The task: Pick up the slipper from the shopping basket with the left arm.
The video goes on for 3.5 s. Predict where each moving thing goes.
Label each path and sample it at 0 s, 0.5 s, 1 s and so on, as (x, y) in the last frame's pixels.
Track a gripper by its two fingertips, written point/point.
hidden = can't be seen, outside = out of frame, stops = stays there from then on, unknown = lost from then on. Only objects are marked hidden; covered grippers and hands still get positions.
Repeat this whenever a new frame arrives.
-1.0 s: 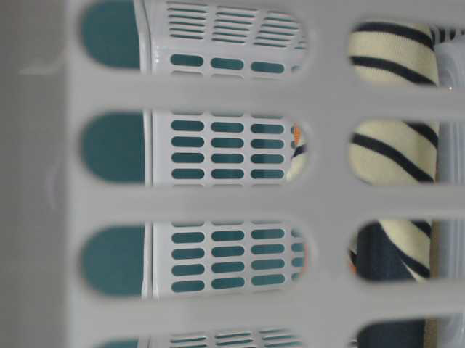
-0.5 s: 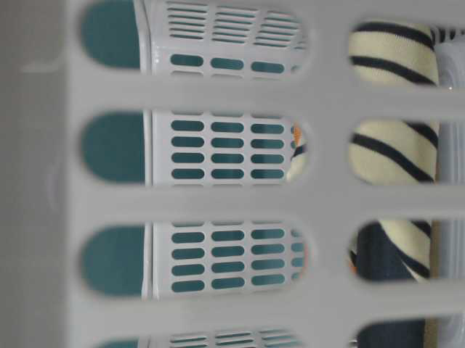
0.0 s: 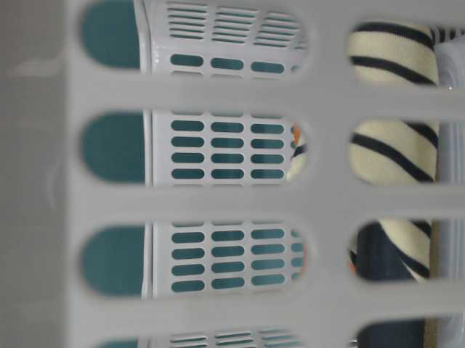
cream and navy striped slipper: (392, 194) (392, 194) (392, 194) (395, 195) (343, 192) (257, 185) (163, 185) (84, 192)
black robot gripper: outside outside (225, 167)/(207, 197) (323, 143)/(290, 167) (328, 128)/(293, 146) (240, 126)/(216, 142) (190, 125)/(173, 139) outside

